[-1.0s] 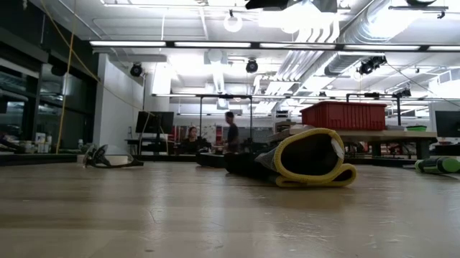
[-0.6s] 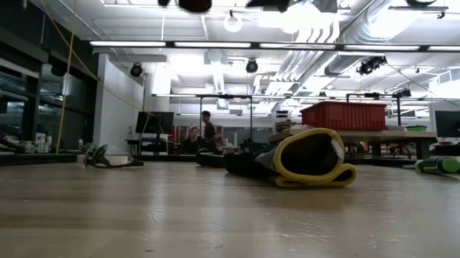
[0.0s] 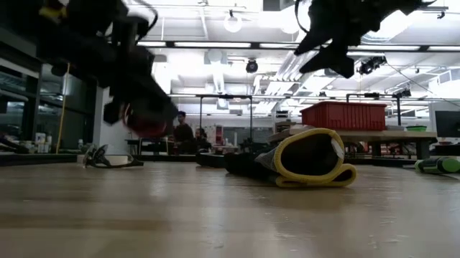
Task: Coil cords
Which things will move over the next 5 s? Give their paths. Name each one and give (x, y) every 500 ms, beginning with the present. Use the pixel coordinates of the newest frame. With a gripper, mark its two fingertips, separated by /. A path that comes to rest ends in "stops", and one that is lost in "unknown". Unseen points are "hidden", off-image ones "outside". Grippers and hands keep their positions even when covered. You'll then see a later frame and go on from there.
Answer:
spool of red wire: (148, 118) (162, 154) (176, 158) stops
left gripper: (177, 113)/(164, 122) (194, 146)/(171, 150) (207, 127)/(179, 139) (190, 72)/(179, 91) (158, 9)/(155, 8) (141, 54)/(139, 55) (127, 102)/(125, 104) (122, 106)/(119, 109) stops
right gripper: (294, 54)/(299, 72) (289, 52)/(295, 69) (289, 48)/(294, 65) (303, 40)/(307, 53) (336, 27)/(338, 30) (313, 48)/(315, 51) (316, 60)/(318, 63) (330, 72)/(332, 74) (339, 89)/(341, 92) (345, 82)/(347, 85) (351, 75)/(353, 78)

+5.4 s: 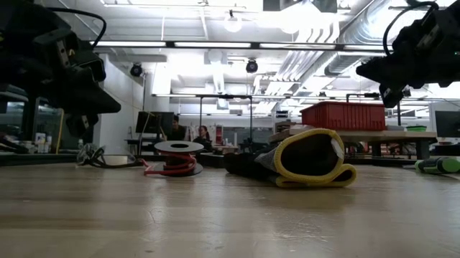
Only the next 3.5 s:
left gripper: (121, 108)/(119, 110) (114, 63)/(111, 65) (108, 47)/(106, 49) (109, 53)/(106, 55) stops

